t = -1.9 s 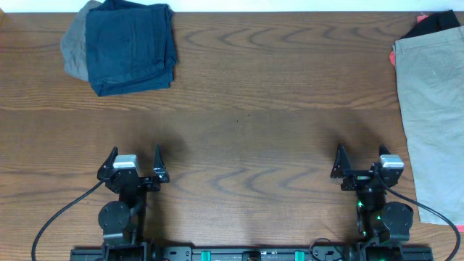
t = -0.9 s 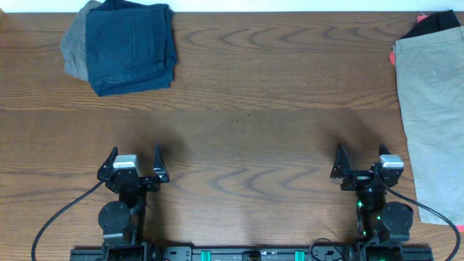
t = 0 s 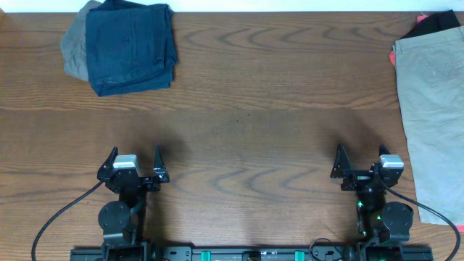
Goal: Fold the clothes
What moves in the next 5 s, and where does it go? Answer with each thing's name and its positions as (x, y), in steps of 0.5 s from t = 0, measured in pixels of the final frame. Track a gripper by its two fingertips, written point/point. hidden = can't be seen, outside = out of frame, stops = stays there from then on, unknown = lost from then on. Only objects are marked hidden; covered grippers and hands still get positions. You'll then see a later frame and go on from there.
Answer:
right gripper: (340, 144)/(383, 144) (343, 144)/(382, 141) (349, 142)/(382, 136) (355, 141)/(381, 130) (365, 99)/(392, 91) (374, 57)/(402, 52) (380, 57)/(405, 53) (389, 75)/(407, 70) (402, 71)/(411, 68) (408, 62)/(415, 59) (413, 51)/(418, 49)

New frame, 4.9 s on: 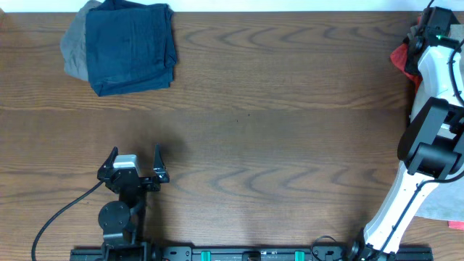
khaki shorts: (439, 120) (438, 115) (414, 113) (384, 110) (377, 107) (376, 103) stops
black shirt with white logo: (442, 105) (441, 107) (430, 107) (416, 107) stops
red shirt: (440, 114) (439, 111) (438, 107) (437, 104) stops
right gripper: (413, 54)/(418, 52) (416, 38)/(421, 36) (392, 37)/(397, 36) (361, 39)/(366, 39) (359, 37)/(370, 37) (364, 34)/(383, 34) (370, 30)/(396, 30) (347, 44)/(370, 43) (324, 57)/(343, 55) (313, 65)/(327, 63) (318, 61)/(325, 59)

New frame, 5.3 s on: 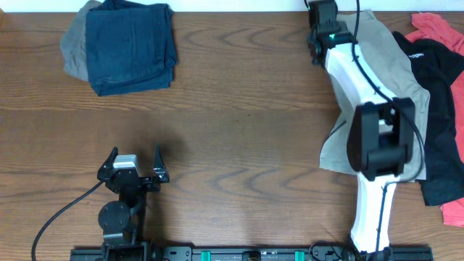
khaki shorts: (374, 100) (334, 96) (265, 116) (248, 122) stops
black shirt with white logo: (416, 106) (416, 106) (416, 106) (416, 106) (416, 106) (416, 106) (420, 111) (427, 120) (434, 129) (437, 133) (438, 132)
right gripper: (318, 55)/(324, 54) (252, 68)/(257, 65) (175, 125)/(179, 120) (216, 105)/(223, 80) (315, 63)/(332, 52) (349, 64)/(362, 61) outside outside outside outside (421, 99)/(439, 85)

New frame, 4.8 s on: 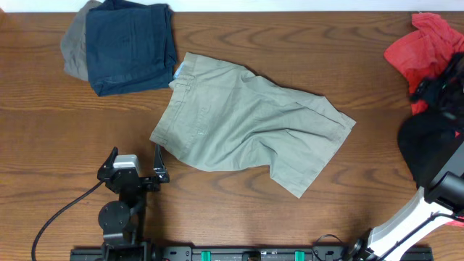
right gripper: (418, 98)/(436, 84) (425, 100)/(442, 87) (433, 102)/(448, 89) outside (440, 64)/(455, 49) (391, 74)/(414, 71) (323, 97)/(355, 105) (289, 137)/(326, 140) (289, 159)/(322, 164) (291, 173)/(318, 179) (297, 179)/(310, 182)

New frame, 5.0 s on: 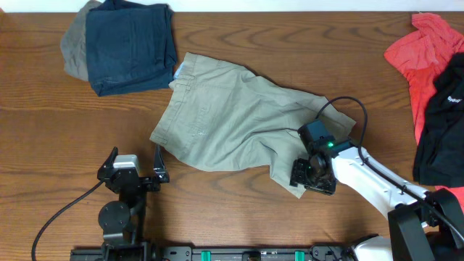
khaki shorts: (248, 122) (249, 122) (270, 123) (270, 125) (270, 126) (270, 126) (270, 126) (270, 126) (270, 126) (266, 130) (263, 134)
left gripper: (115, 147)/(157, 145) (115, 147)/(157, 145) (115, 147)/(157, 145) (124, 146)/(163, 145) (133, 146)/(169, 146) (150, 138)/(184, 147) (176, 123)/(202, 147) (194, 135)/(205, 153) (193, 141)/(199, 156) (189, 149)/(194, 159) (186, 156)/(190, 163)
right gripper: (297, 179)/(310, 182) (303, 181)/(307, 183) (354, 150)/(357, 154) (351, 155)/(355, 159) (348, 159)/(352, 164) (343, 160)/(347, 165) stops

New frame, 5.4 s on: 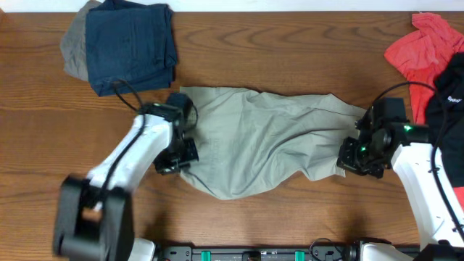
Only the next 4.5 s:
khaki shorts: (260, 138) (266, 157) (273, 154) (277, 148) (277, 142) (283, 137) (297, 140) (304, 144) (304, 147) (301, 148)
left gripper: (183, 162)/(186, 165) (169, 153)/(172, 158) (163, 147)/(165, 153) (172, 128)/(174, 134) (185, 109)/(188, 114) (201, 121)/(204, 124) (217, 146)/(221, 149) (222, 166)/(228, 168) (221, 182)/(233, 184) (228, 189)/(249, 193)
right gripper: (341, 161)/(344, 165) (365, 134)/(365, 139) (380, 128)/(379, 134) (385, 126)/(384, 131) (381, 118)/(381, 123) (384, 114)/(386, 119) (387, 112)/(398, 124) (382, 111)/(403, 129) (375, 111)/(403, 133) (371, 116)/(399, 136)

